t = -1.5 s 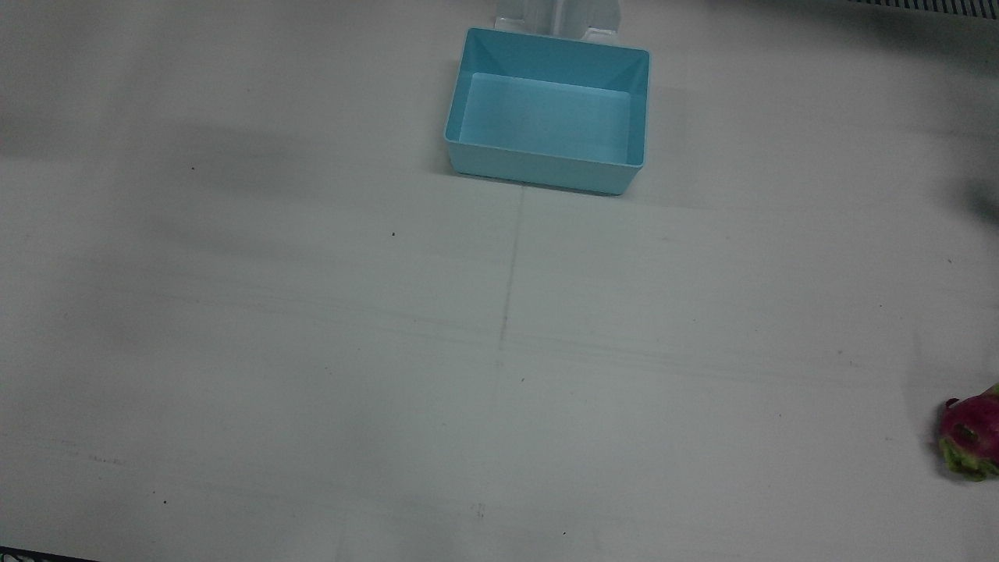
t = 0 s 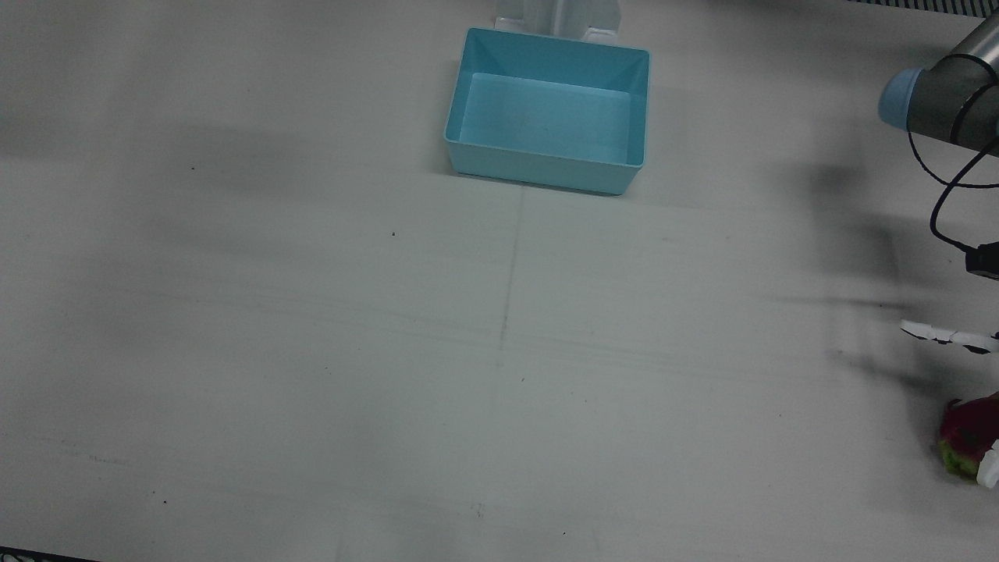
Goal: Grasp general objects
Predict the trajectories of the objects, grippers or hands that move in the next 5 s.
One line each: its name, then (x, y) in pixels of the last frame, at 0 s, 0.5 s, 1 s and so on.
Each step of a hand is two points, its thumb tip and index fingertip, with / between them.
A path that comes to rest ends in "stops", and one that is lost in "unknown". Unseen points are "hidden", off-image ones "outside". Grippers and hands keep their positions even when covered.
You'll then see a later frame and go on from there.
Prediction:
pink dragon fruit: (977, 436) (977, 436) (977, 436) (977, 437) (978, 437) (980, 439) (982, 433) (984, 428) (973, 413) (937, 380) (866, 328)
five-fingered robot hand: (904, 326)/(985, 482) (906, 342)/(995, 495) (910, 355)/(997, 502) (916, 367)/(997, 507) (921, 377)/(997, 509) (924, 379)/(997, 503) (936, 396)/(994, 489) (948, 412)/(988, 476) (949, 407)/(969, 458) (925, 366)/(919, 425) (876, 301)/(829, 362)

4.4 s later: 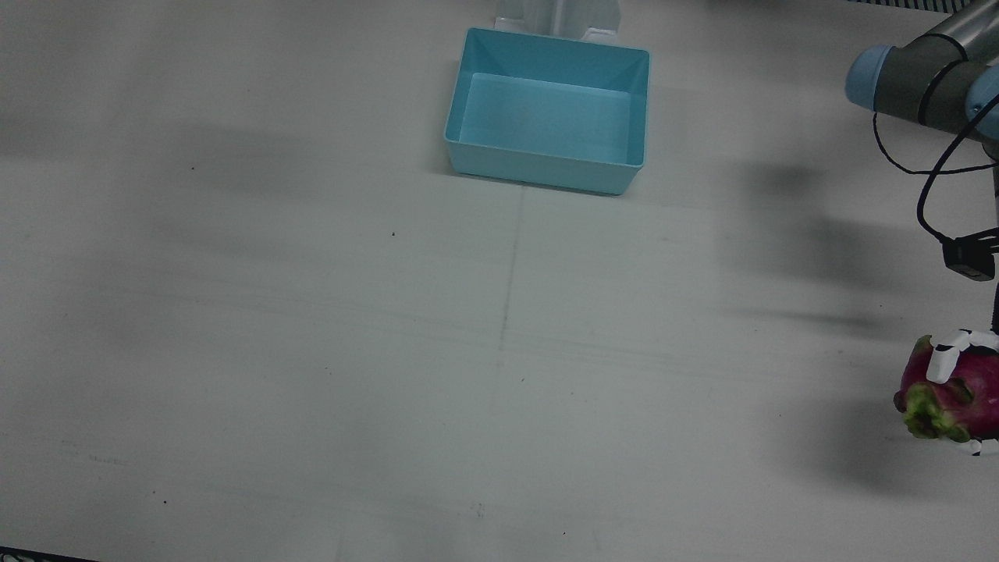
pink dragon fruit: (951, 390) (880, 338) (845, 273) (818, 204) (778, 143) (718, 95) (658, 47) (615, 20) (583, 8) (557, 6) (541, 22)
five-fingered robot hand: (935, 379)/(937, 437) (886, 314)/(847, 375) (862, 245)/(805, 296) (844, 174)/(775, 212) (809, 112)/(733, 141) (746, 66)/(672, 87) (684, 19)/(611, 33) (640, 0)/(568, 8) (608, 0)/(536, 3) (586, 0)/(506, 0) (579, 0)/(480, 0)

